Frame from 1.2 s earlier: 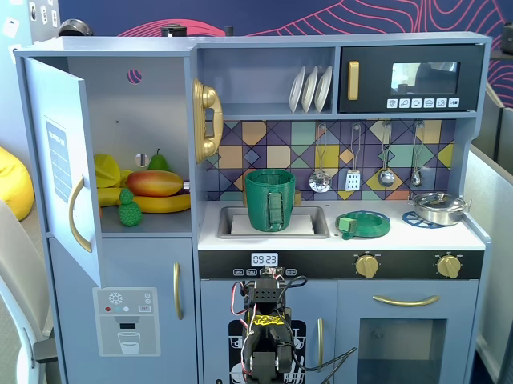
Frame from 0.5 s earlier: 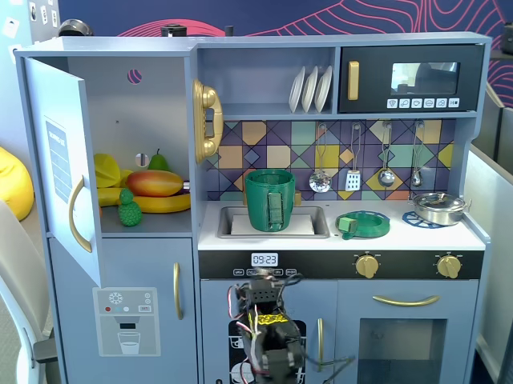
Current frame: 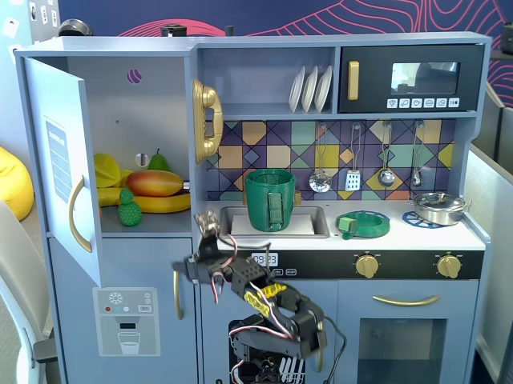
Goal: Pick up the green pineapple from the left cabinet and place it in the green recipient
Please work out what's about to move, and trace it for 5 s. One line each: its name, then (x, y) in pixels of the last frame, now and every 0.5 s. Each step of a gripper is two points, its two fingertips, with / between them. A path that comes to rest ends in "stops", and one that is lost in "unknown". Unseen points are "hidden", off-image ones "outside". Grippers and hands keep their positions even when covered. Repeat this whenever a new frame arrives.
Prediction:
green toy pineapple: (129, 209) (129, 209) (129, 209) (129, 209) (129, 209) (129, 209) (141, 204) (156, 199) (208, 183) hidden hidden
gripper: (179, 254)/(180, 257) (161, 211)/(163, 241) (147, 195)/(150, 228) (146, 193)/(151, 225) (140, 189)/(145, 220) (132, 190)/(137, 218) (131, 195)/(133, 201) (145, 187)/(149, 193) (237, 168)/(239, 174) (268, 139)/(269, 146) (271, 143)/(273, 162)

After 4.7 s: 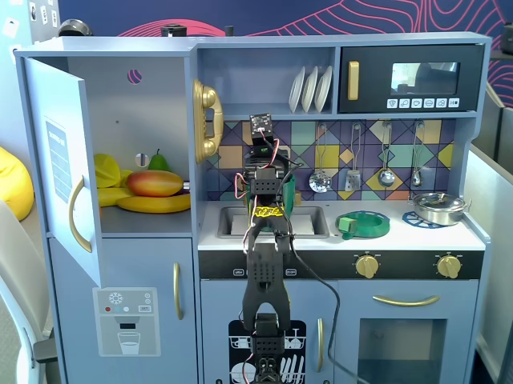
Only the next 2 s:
gripper: (269, 136)/(270, 142) (271, 145)/(275, 173) (266, 172)/(269, 204) (272, 261)/(273, 285) (270, 336)/(270, 337)

